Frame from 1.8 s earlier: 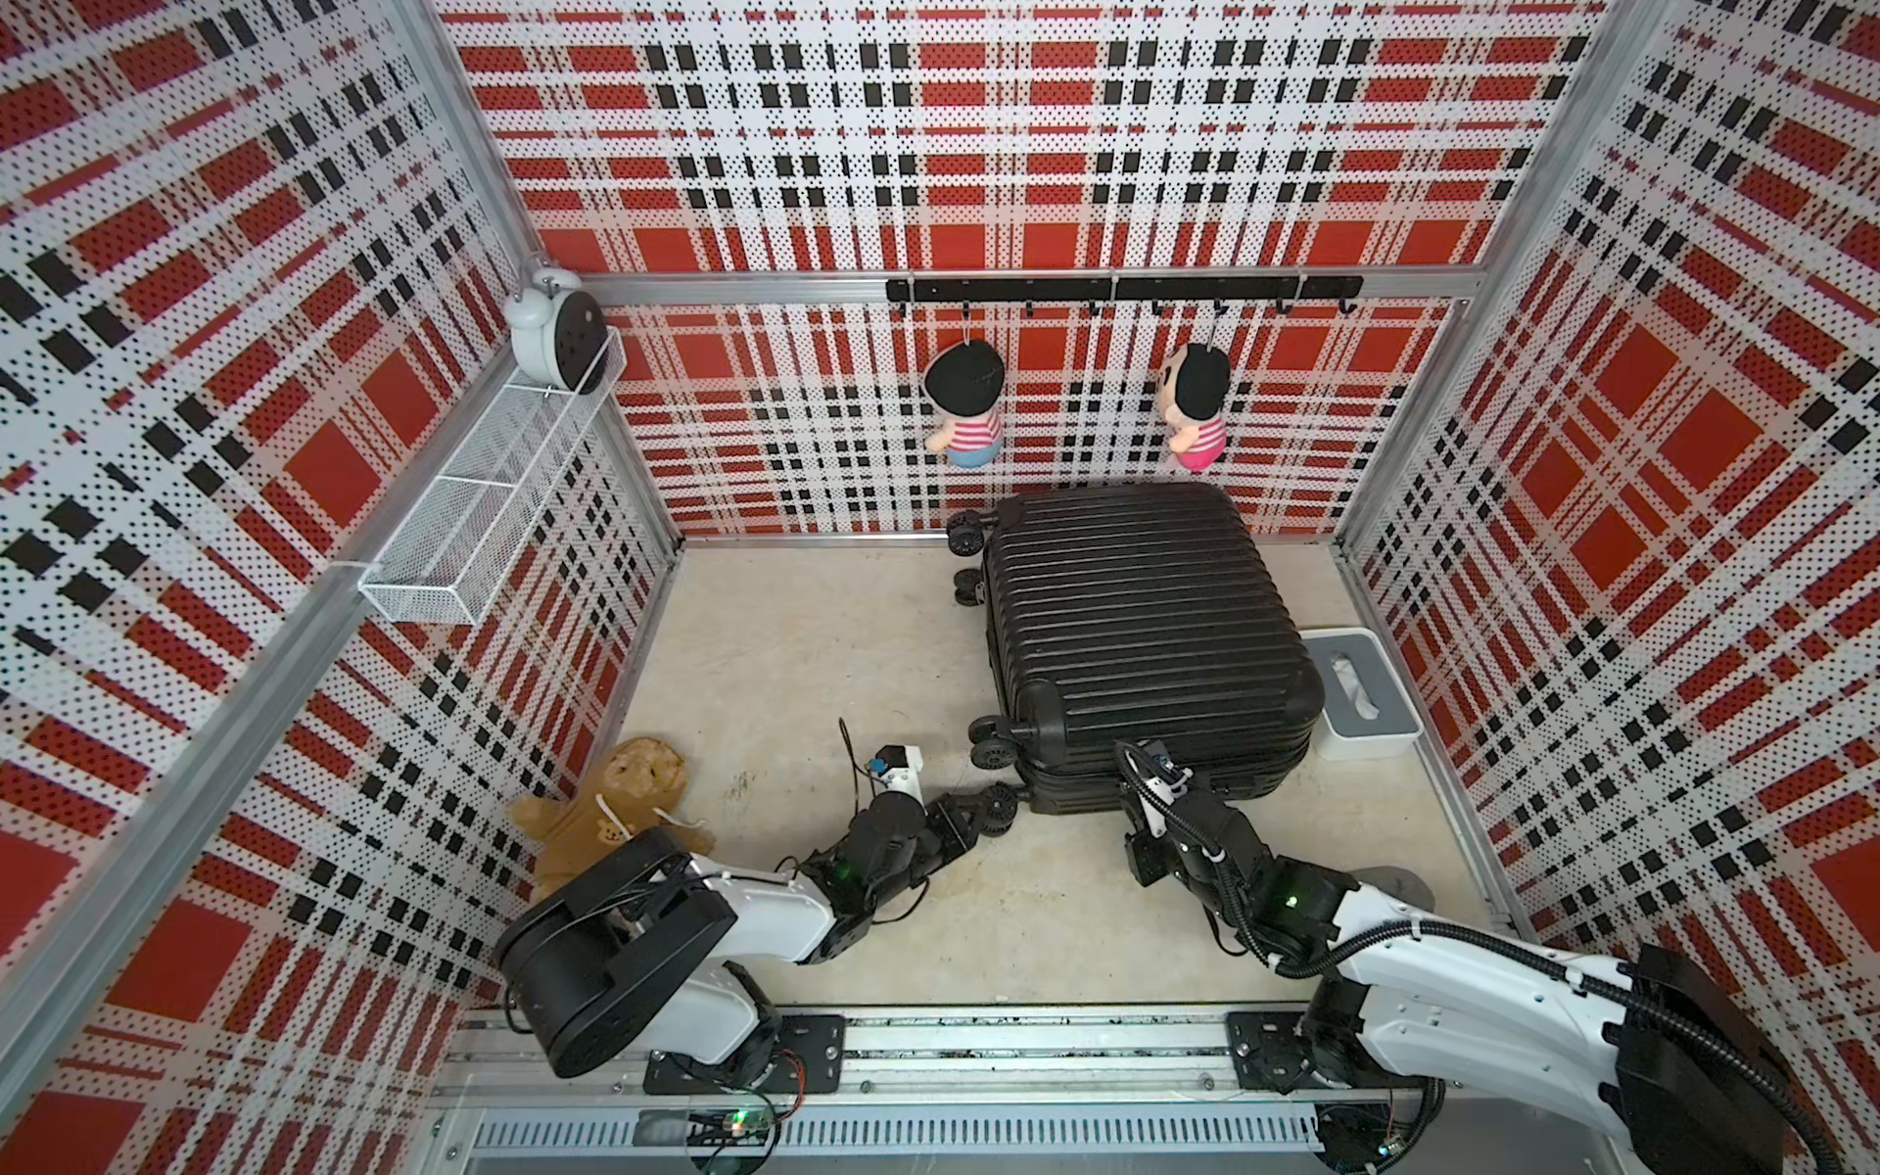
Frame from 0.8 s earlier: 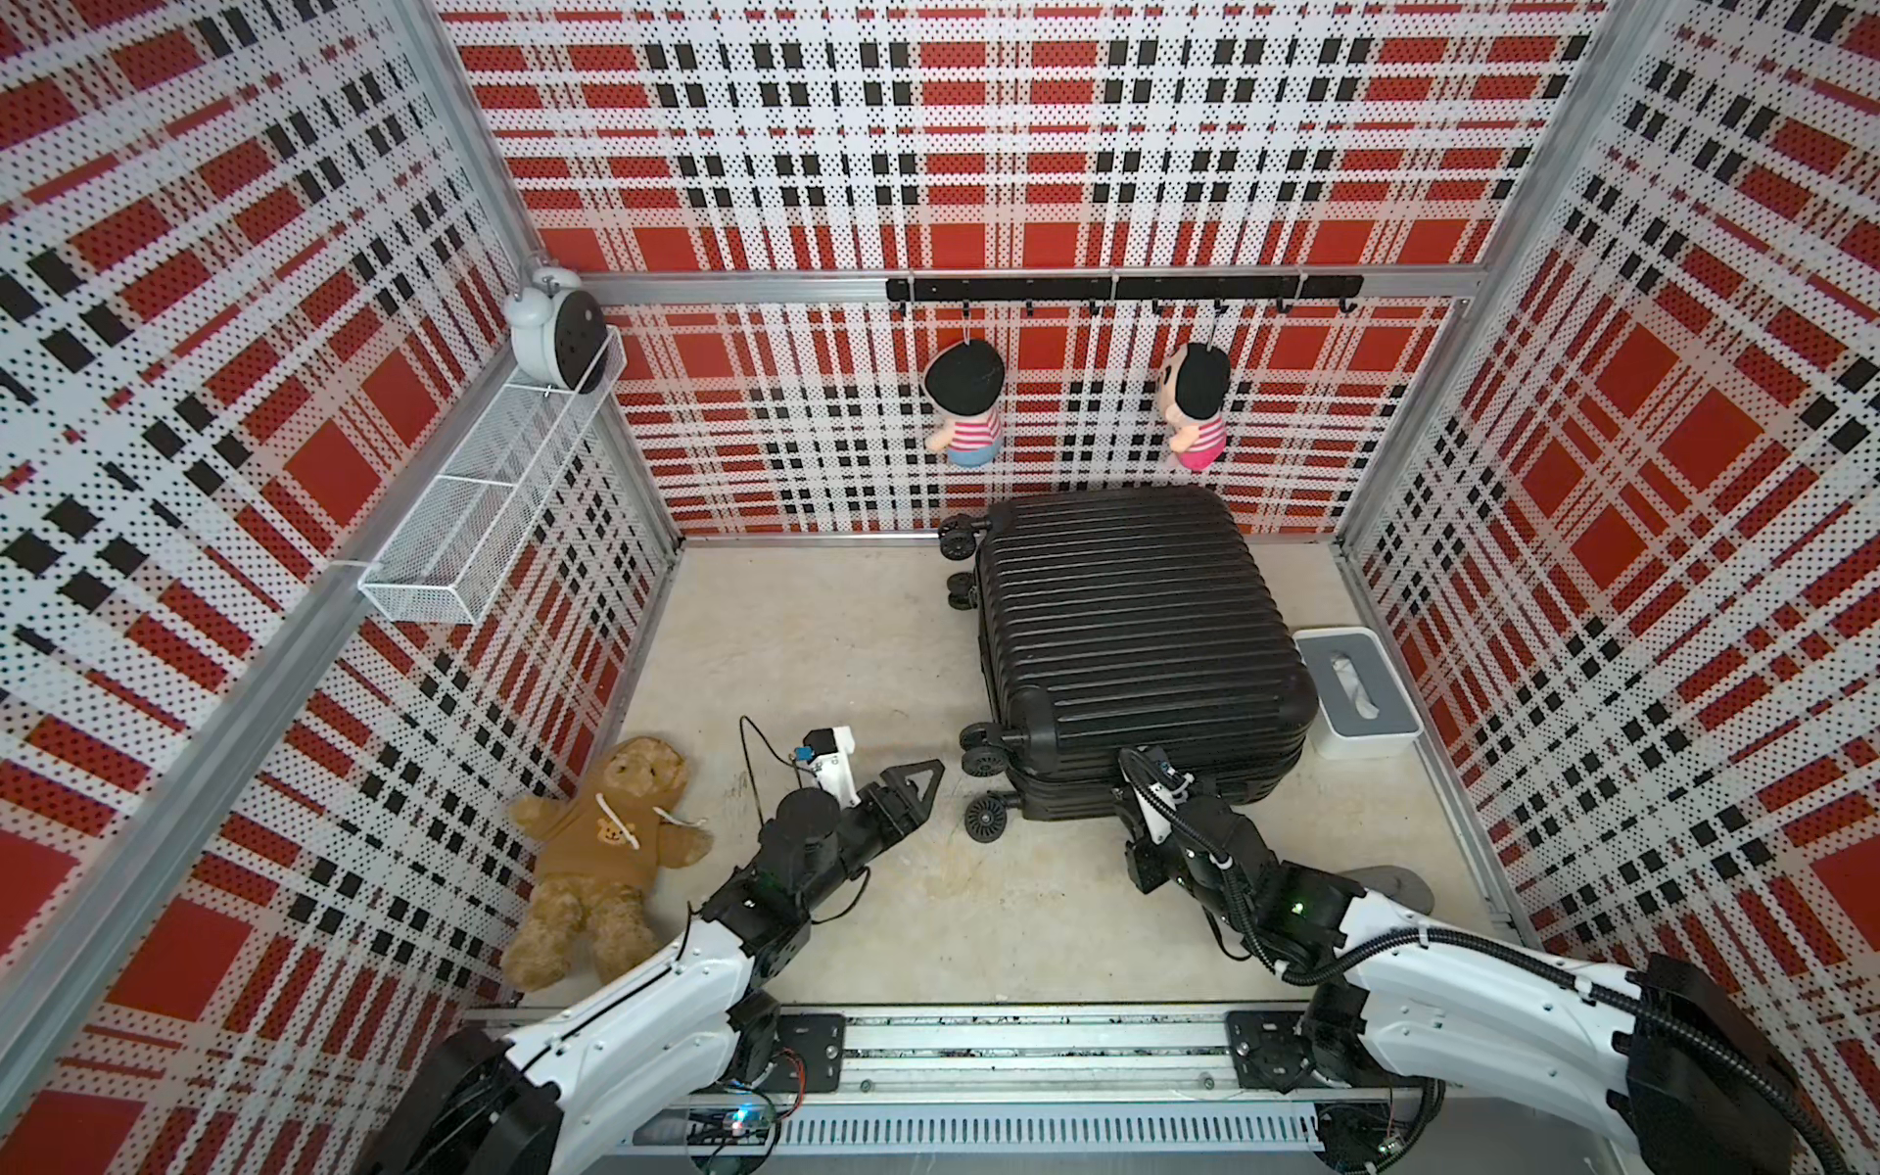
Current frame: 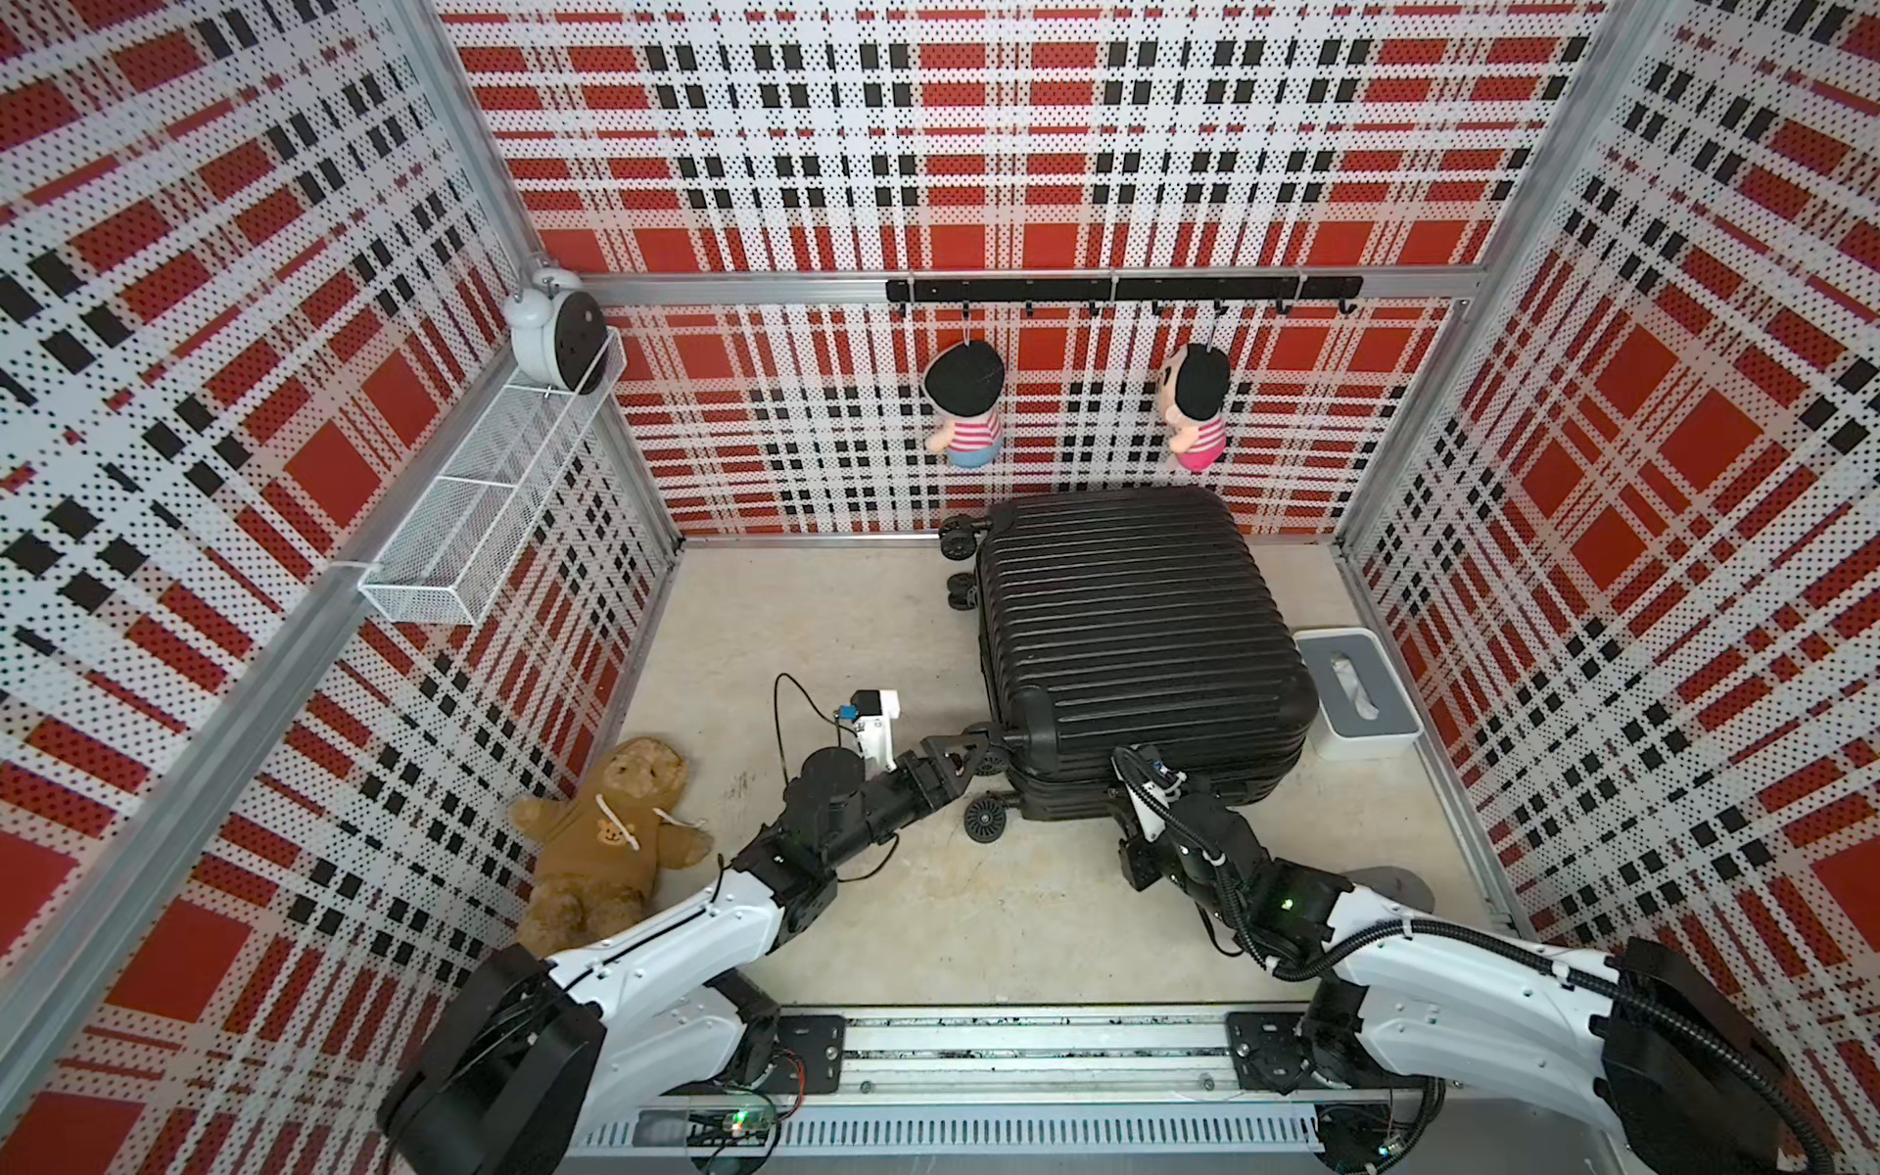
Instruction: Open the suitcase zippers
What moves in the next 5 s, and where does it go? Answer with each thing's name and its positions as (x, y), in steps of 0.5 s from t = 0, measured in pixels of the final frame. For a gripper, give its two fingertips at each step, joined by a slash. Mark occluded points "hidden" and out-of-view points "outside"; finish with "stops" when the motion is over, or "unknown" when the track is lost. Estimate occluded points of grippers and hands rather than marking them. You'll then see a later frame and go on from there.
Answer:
robot's left gripper: (960, 758)/(987, 741) (967, 751)/(988, 738) (969, 751)/(987, 740) (966, 744)/(982, 735) (956, 755)/(976, 745) (928, 793)/(953, 784) (917, 801)/(947, 793) (929, 826)/(962, 815) (956, 847)/(984, 841) (936, 821)/(963, 813) (924, 810)/(946, 799)
robot's right gripper: (1111, 803)/(1114, 801) (1097, 808)/(1100, 806) (1084, 814)/(1087, 812) (1072, 815)/(1074, 813) (1046, 814)/(1048, 812) (1026, 807)/(1028, 805) (1001, 803)/(1004, 801) (1001, 801)/(1004, 799) (989, 809)/(993, 808) (1003, 815)/(1007, 815) (1004, 816)/(1008, 816)

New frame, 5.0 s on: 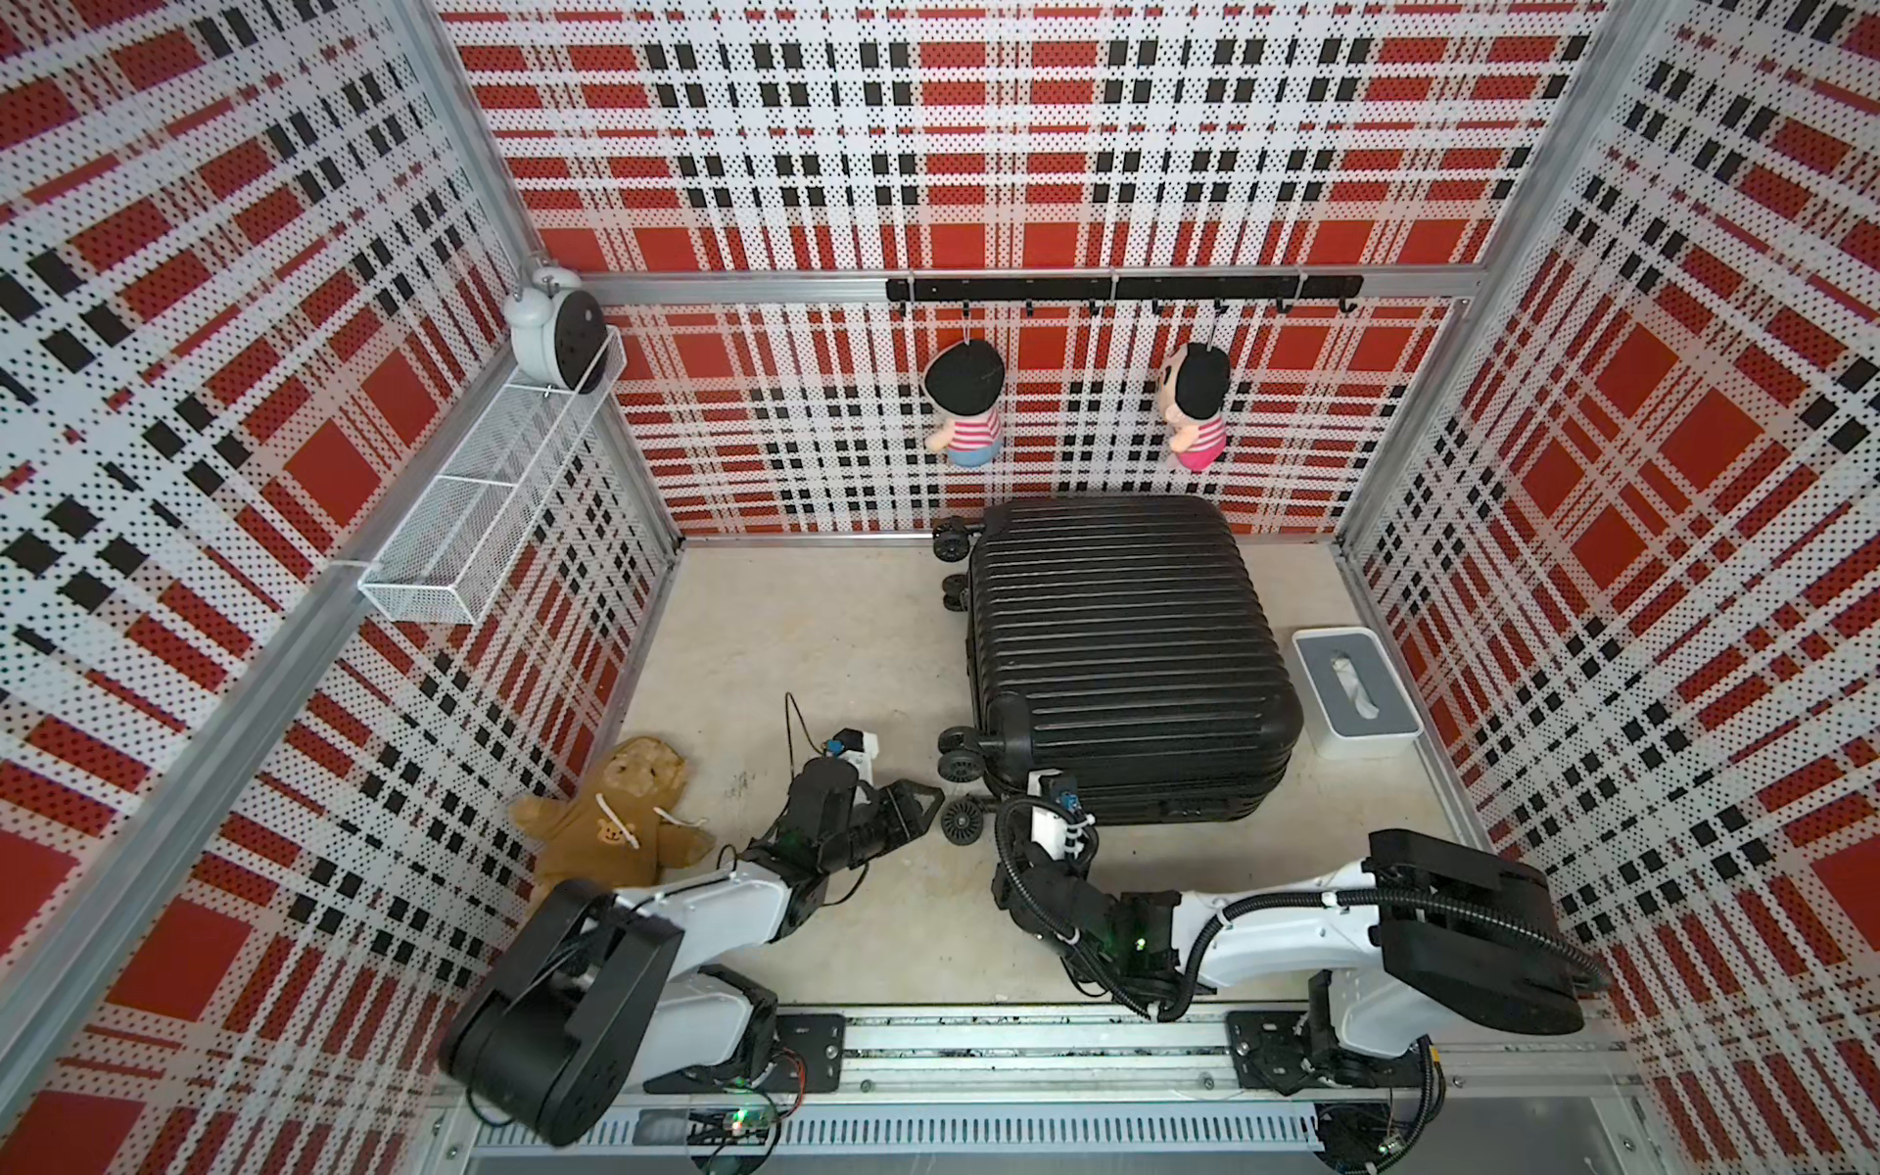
robot's left gripper: (920, 807)/(943, 795) (975, 817)/(991, 812) (980, 820)/(993, 814) (972, 816)/(985, 810) (961, 805)/(973, 798) (943, 830)/(959, 821) (888, 765)/(922, 748) (860, 758)/(909, 736) (897, 723)/(956, 701) (909, 642)/(968, 618) (947, 634)/(1001, 613)
robot's right gripper: (1004, 816)/(1007, 816) (1008, 821)/(1011, 821) (984, 805)/(988, 805) (973, 795)/(977, 794) (963, 778)/(967, 777) (917, 796)/(951, 773) (931, 835)/(990, 780) (1060, 802)/(1123, 771) (1195, 692)/(1271, 709) (1321, 630)/(1397, 685) (1222, 618)/(1272, 647)

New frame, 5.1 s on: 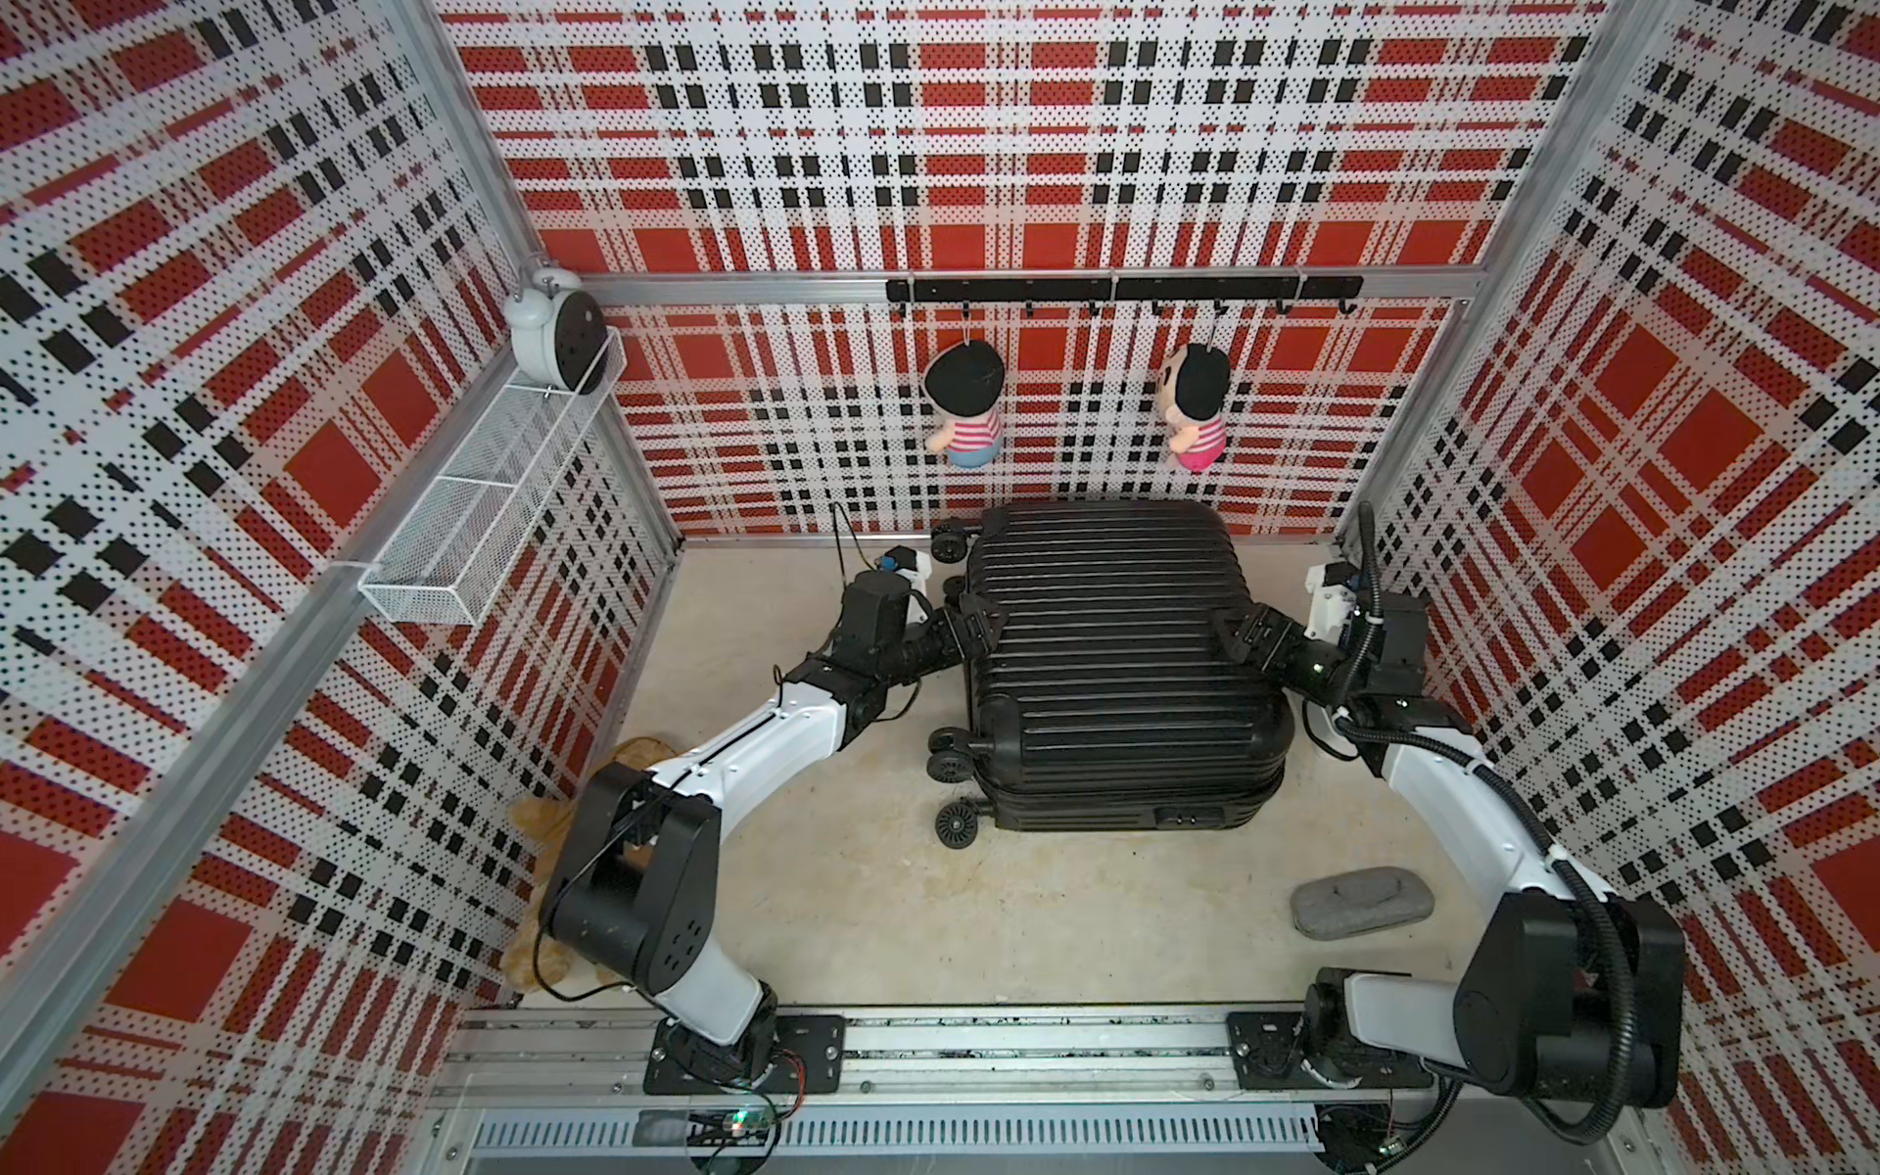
black hard-shell suitcase: (1119, 667) (1112, 666) (1092, 674) (1087, 679) (1086, 679) (1083, 678) (1078, 676) (1062, 673) (1046, 679) stops
robot's left gripper: (954, 634)/(1007, 614) (972, 641)/(1021, 625) (949, 683)/(998, 666) (914, 671)/(963, 651) (928, 648)/(979, 629) (941, 642)/(992, 624) (940, 635)/(988, 617) (918, 640)/(972, 620) (878, 656)/(939, 633) (868, 630)/(933, 608) (893, 629)/(952, 609)
robot's right gripper: (1217, 616)/(1265, 644) (1206, 623)/(1249, 646) (1184, 638)/(1229, 656) (1208, 643)/(1248, 667) (1233, 657)/(1247, 675) (1218, 654)/(1236, 684) (1198, 645)/(1212, 675) (1205, 617)/(1206, 651) (1192, 643)/(1202, 672) (1194, 703)/(1202, 737) (1199, 755)/(1209, 788)

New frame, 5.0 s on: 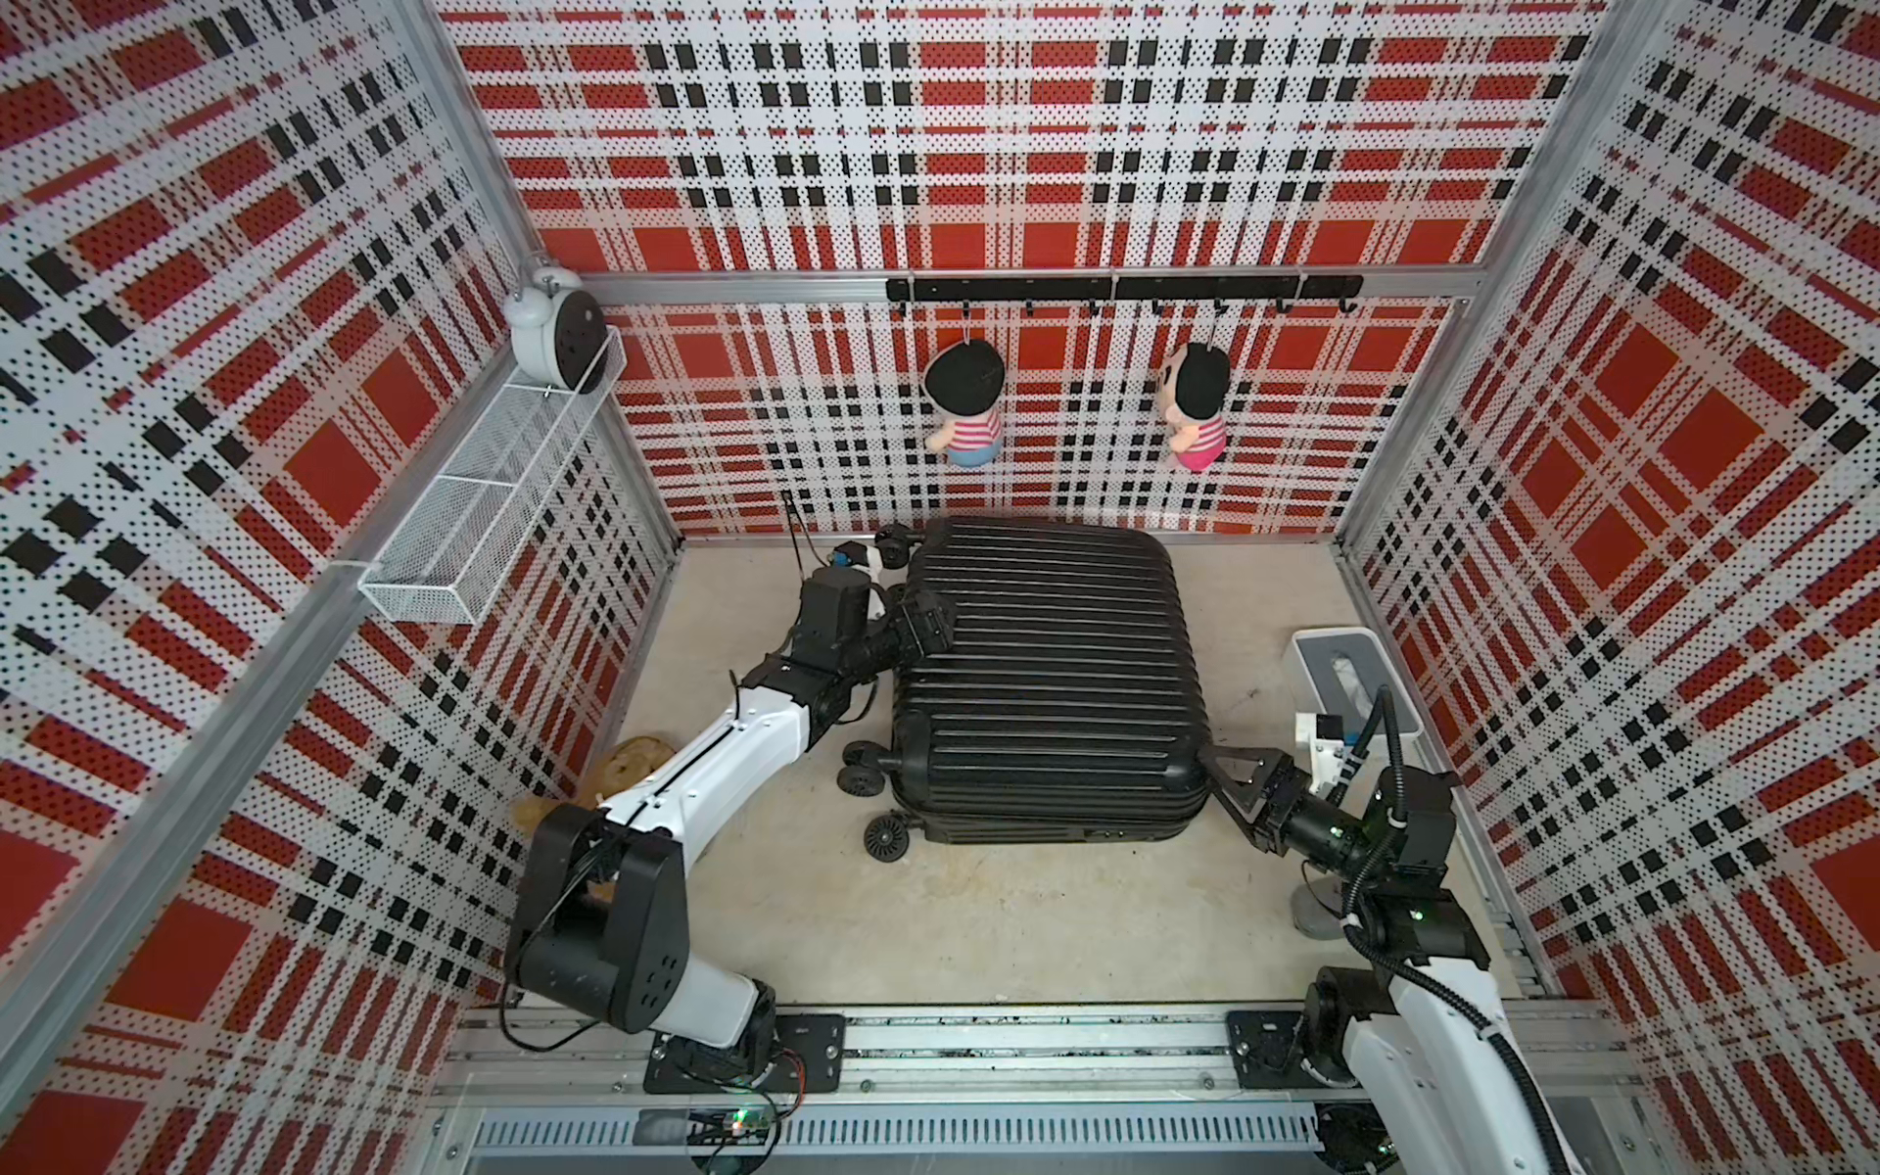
black hard-shell suitcase: (1043, 679) (1043, 679) (1047, 678) (1052, 676) (1050, 668) (1041, 653) (1070, 643) (1111, 635) (1117, 635) (1099, 640) (1075, 640)
robot's left gripper: (893, 629)/(952, 609) (896, 627)/(955, 607) (897, 625)/(955, 606) (899, 624)/(957, 604) (897, 619)/(955, 599) (865, 619)/(921, 594) (858, 606)/(907, 577) (941, 587)/(989, 562) (975, 619)/(1023, 593) (867, 633)/(924, 605) (801, 639)/(862, 604)
robot's right gripper: (1199, 755)/(1209, 788) (1195, 782)/(1204, 815) (1196, 793)/(1192, 836) (1194, 767)/(1184, 801) (1207, 727)/(1193, 752) (1175, 721)/(1177, 716) (1100, 711)/(1110, 691) (1121, 705)/(1140, 682) (1129, 673)/(1151, 646) (1051, 655)/(1062, 628) (1013, 664)/(1025, 642)

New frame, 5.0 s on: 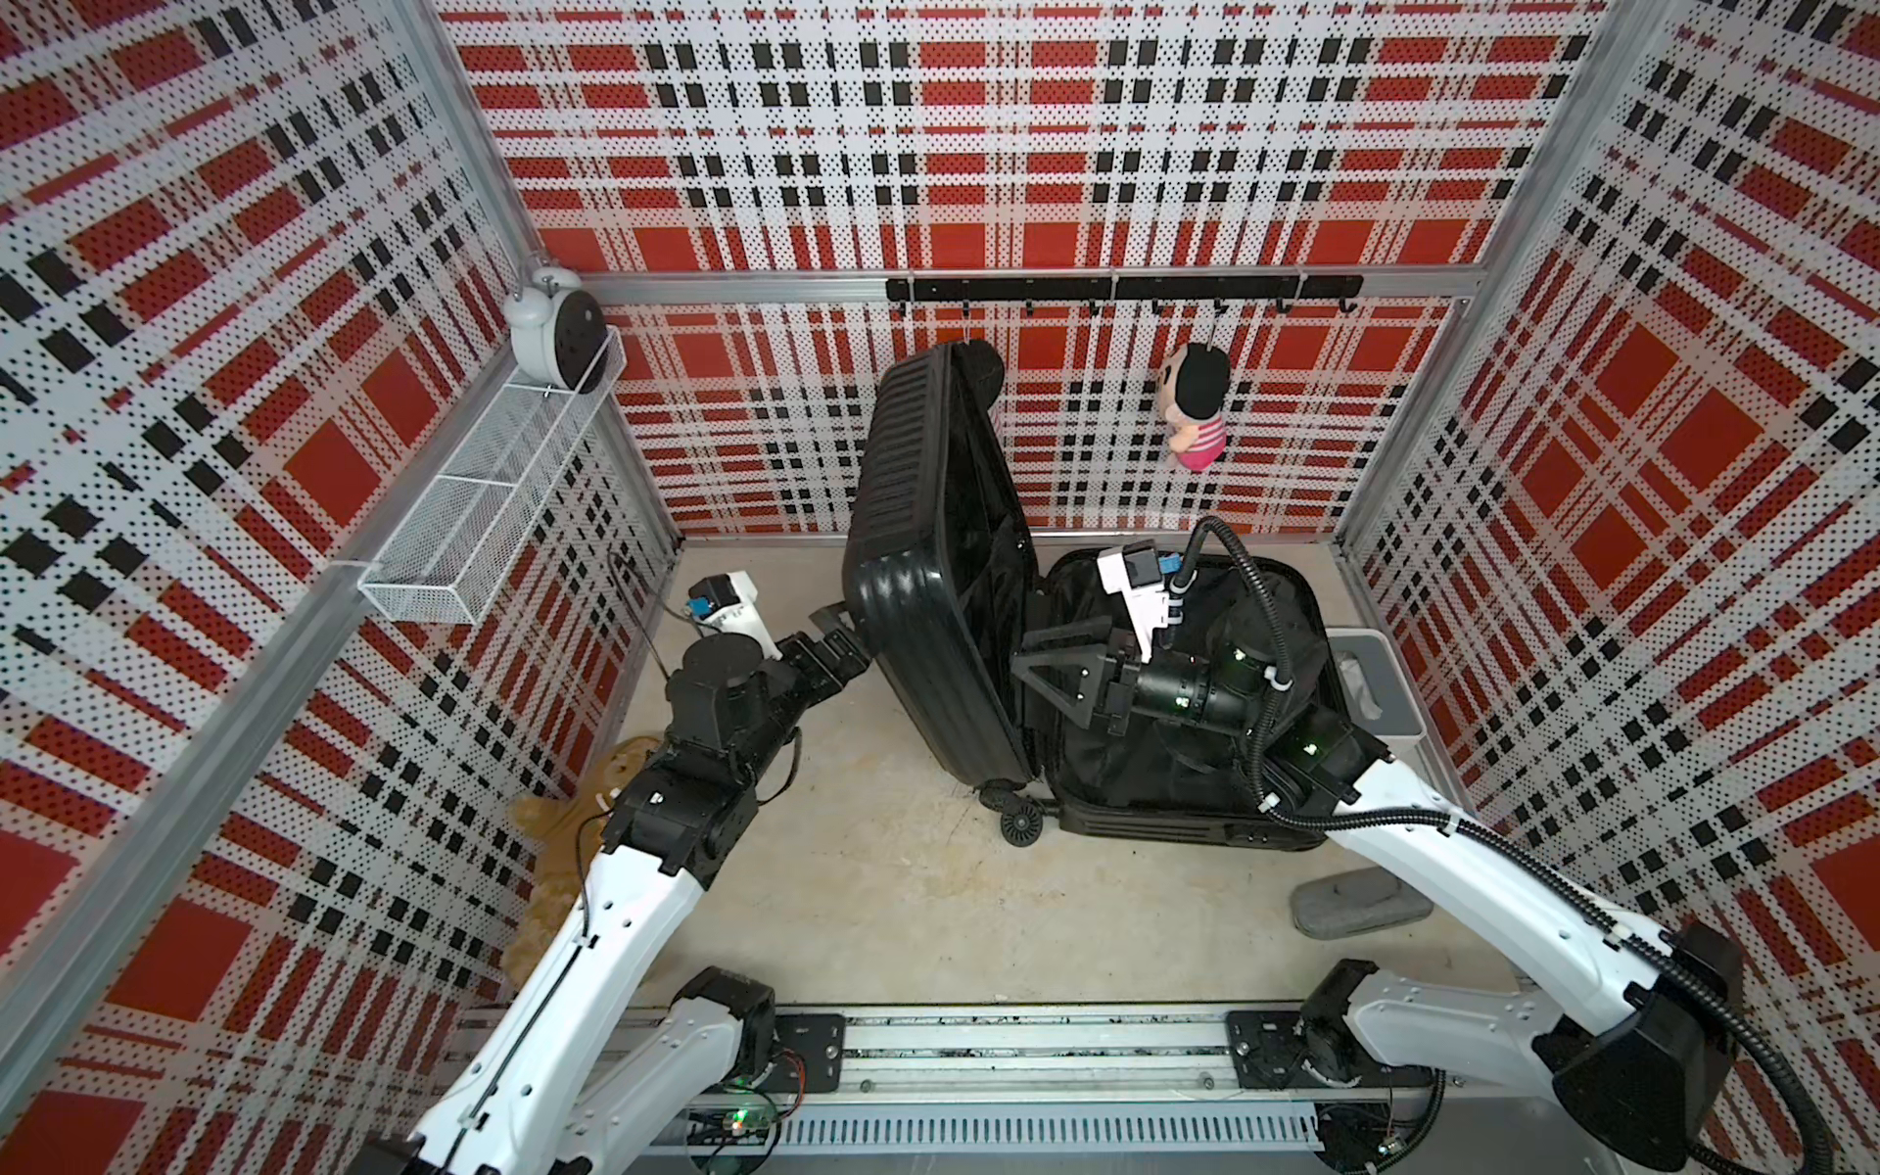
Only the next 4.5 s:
black hard-shell suitcase: (1075, 640) (1043, 637) (1037, 643) (1026, 663) (1020, 664) (1015, 659) (1005, 655) stops
robot's left gripper: (801, 639)/(862, 604) (737, 697)/(792, 650) (683, 694)/(740, 639) (692, 661)/(755, 612) (842, 632)/(927, 615) (821, 660)/(902, 652) (787, 662)/(865, 658) (772, 667)/(850, 666) (749, 665)/(826, 657) (728, 670)/(807, 662)
robot's right gripper: (1013, 664)/(1025, 642) (1013, 693)/(1032, 676) (1073, 689)/(1103, 677) (1105, 684)/(1142, 680) (1227, 648)/(1297, 658) (1275, 694)/(1353, 713) (1270, 675)/(1346, 691) (1254, 655)/(1330, 663) (1236, 657)/(1312, 658) (1234, 655)/(1309, 655)

